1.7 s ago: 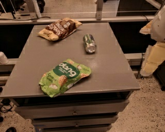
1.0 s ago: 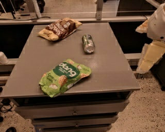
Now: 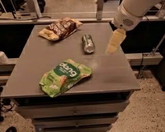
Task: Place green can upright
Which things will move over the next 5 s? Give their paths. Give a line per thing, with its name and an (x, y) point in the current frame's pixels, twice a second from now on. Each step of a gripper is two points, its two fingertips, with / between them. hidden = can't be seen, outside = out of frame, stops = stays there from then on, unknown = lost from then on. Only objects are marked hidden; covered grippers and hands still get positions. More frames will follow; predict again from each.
robot gripper: (108, 54)/(112, 22) (103, 49)/(111, 21) (98, 43)/(111, 20) (94, 37)/(112, 20) (89, 31)/(112, 21) (81, 30)/(107, 22) (72, 28)/(101, 24) (68, 34)/(97, 30) (66, 40)/(95, 36) (73, 46)/(99, 42) (80, 49)/(99, 45)

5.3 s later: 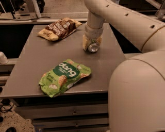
green can: (92, 43) (98, 36) (104, 28) (108, 24) (108, 24) (108, 24) (107, 24) (105, 25) (102, 26) (100, 27) (101, 29)
robot gripper: (85, 50)/(99, 45) (91, 43)/(104, 38) (97, 35)/(109, 30) (101, 30)/(111, 25) (101, 29)/(107, 25) (100, 28)/(104, 25) (99, 28)/(102, 26) (97, 29)/(101, 26) (95, 31)/(98, 27) (94, 34)/(97, 28) (96, 37)/(98, 29)

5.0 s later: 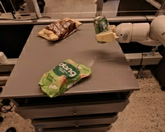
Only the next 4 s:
green can: (101, 29) (104, 33) (107, 38) (109, 41) (110, 43) (111, 44) stops
robot gripper: (96, 37)/(98, 29) (99, 42)/(101, 31) (102, 47)/(104, 36) (104, 49)/(106, 39) (104, 51)/(107, 40) (105, 52)/(108, 41) (107, 57)/(110, 37) (112, 54)/(115, 29) (117, 52)/(121, 22)

